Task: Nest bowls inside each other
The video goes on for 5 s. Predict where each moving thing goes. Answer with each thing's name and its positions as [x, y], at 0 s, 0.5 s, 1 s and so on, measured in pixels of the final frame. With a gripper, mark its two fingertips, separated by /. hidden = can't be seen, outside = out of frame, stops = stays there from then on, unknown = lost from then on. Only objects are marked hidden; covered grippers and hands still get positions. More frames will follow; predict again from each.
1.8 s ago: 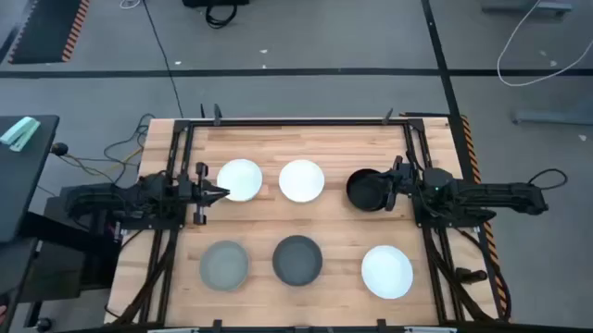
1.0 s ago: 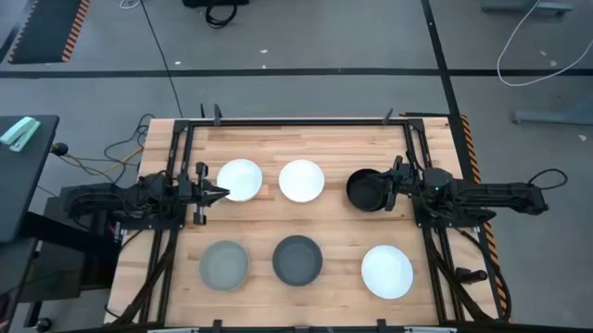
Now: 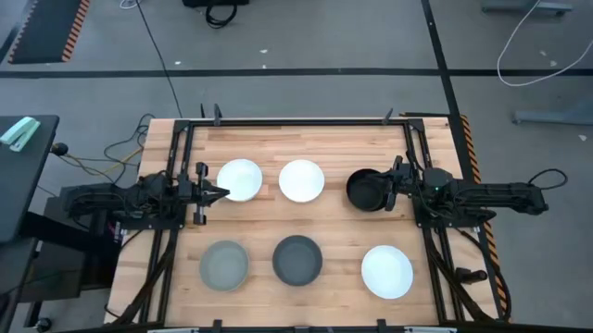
robot's left gripper: [230, 191]/[230, 192] [230, 191]/[230, 193] [230, 191]/[230, 193] [230, 191]/[230, 193] [229, 185]/[229, 186] [223, 166]/[223, 168] [219, 167]/[220, 168] [220, 168]/[221, 171] stops
robot's right gripper: [365, 176]/[366, 175] [365, 176]/[366, 175] [365, 176]/[366, 175] [365, 176]/[366, 175] [366, 173]/[366, 172] [373, 165]/[373, 165] [383, 168]/[384, 167] [378, 175]/[383, 172] [384, 177]/[389, 174] [384, 181]/[389, 177] [374, 183]/[378, 180]

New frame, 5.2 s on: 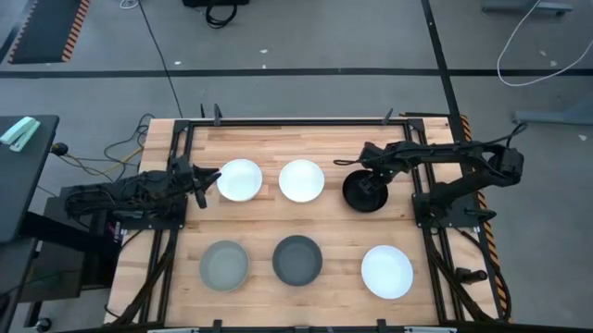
black bowl: [365, 191] [358, 185] [339, 182] [321, 179] [303, 177] stops
robot's right gripper: [374, 182]/[376, 181] [370, 172]/[370, 172] [344, 152]/[344, 152] [317, 156]/[317, 156] [314, 163]/[314, 163] [314, 170]/[314, 170] [313, 171]/[315, 170] [313, 168]/[315, 166] [316, 165]/[319, 162] [317, 155]/[320, 151] [320, 163]/[321, 162]

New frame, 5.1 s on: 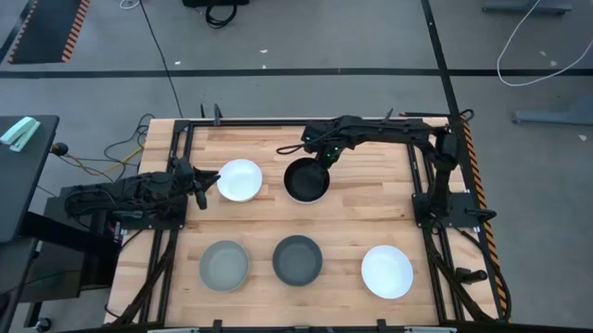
pale blue-white bowl: [239, 179] [239, 179] [239, 179] [239, 179] [239, 179] [239, 179] [240, 178] [243, 174] [254, 171] [271, 168] [282, 167]
robot's left gripper: [218, 172]/[220, 175] [219, 170]/[220, 173] [221, 164]/[223, 166] [222, 159]/[224, 162] [221, 166]/[224, 168] [224, 165]/[227, 167] [227, 167]/[230, 169] [230, 166]/[230, 166] [242, 160]/[242, 160] [260, 152]/[260, 152] [281, 152]/[281, 152]
robot's right gripper: [321, 163]/[322, 163] [323, 162]/[323, 161] [326, 165]/[327, 164] [331, 170]/[332, 169] [332, 179]/[333, 178] [331, 181]/[331, 179] [332, 185]/[333, 183] [332, 188]/[332, 186] [332, 195]/[332, 194] [334, 203]/[334, 202] [342, 215]/[342, 214]

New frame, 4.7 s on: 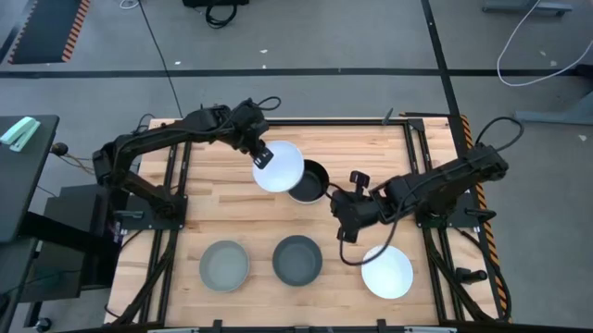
pale blue-white bowl: [278, 166] [285, 168] [288, 166] [294, 172] [301, 177] stops
robot's left gripper: [268, 151]/[268, 151] [283, 153]/[283, 153] [278, 151]/[279, 151] [290, 158]/[290, 158] [295, 161]/[295, 162] [293, 159]/[294, 160] [292, 158]/[294, 160] [293, 155]/[295, 159] [302, 149]/[304, 154] [301, 165]/[302, 169] [292, 176]/[292, 180]
robot's right gripper: [335, 207]/[335, 206] [350, 213]/[350, 212] [354, 214]/[355, 214] [354, 213]/[354, 213] [354, 213]/[354, 212] [354, 215]/[355, 214] [354, 215]/[355, 214] [354, 215]/[355, 215] [358, 222]/[358, 221] [358, 223]/[358, 222] [365, 233]/[365, 232]

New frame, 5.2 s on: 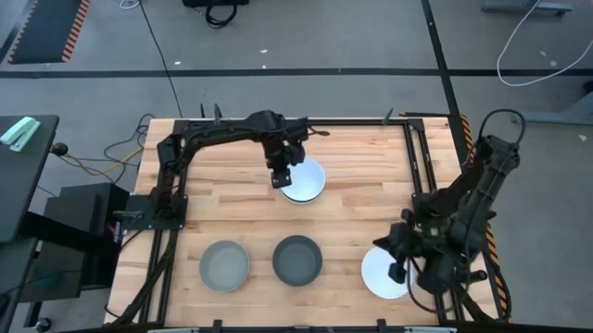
robot's left gripper: [283, 179]/[283, 183] [277, 184]/[277, 186] [262, 190]/[263, 193] [243, 192]/[244, 195] [235, 201]/[236, 203] [213, 209]/[214, 211] [208, 224]/[210, 227] [212, 232]/[216, 237] [213, 237]/[216, 242] [218, 243]/[221, 249] [217, 244]/[221, 251]
robot's right gripper: [374, 243]/[374, 242] [382, 252]/[382, 252] [382, 252]/[382, 252] [382, 252]/[382, 252] [382, 252]/[382, 252] [382, 252]/[382, 251] [378, 247]/[378, 247] stops

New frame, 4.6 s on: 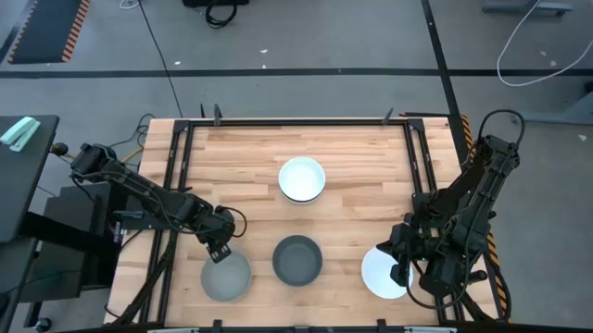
light gray bowl: [226, 276] [226, 275] [226, 274] [227, 270] [230, 263] [233, 255] [238, 245] [253, 218] [276, 179] [288, 167] [300, 162]
robot's left gripper: [218, 243]/[221, 249] [219, 246]/[223, 252] [219, 245]/[223, 252] [219, 244]/[223, 250] [224, 242]/[224, 242] [227, 237]/[227, 237] [227, 228]/[227, 228] [251, 199]/[251, 200] [264, 155]/[264, 155] [281, 149]/[281, 149] [295, 146]/[295, 146]
robot's right gripper: [377, 247]/[378, 246] [377, 247]/[378, 246] [377, 247]/[378, 246] [377, 247]/[378, 246] [378, 247]/[378, 246] [377, 246]/[377, 245] [377, 246]/[377, 245] [377, 245]/[377, 245] [372, 239]/[372, 238] [369, 233]/[369, 233] [366, 228]/[366, 227]

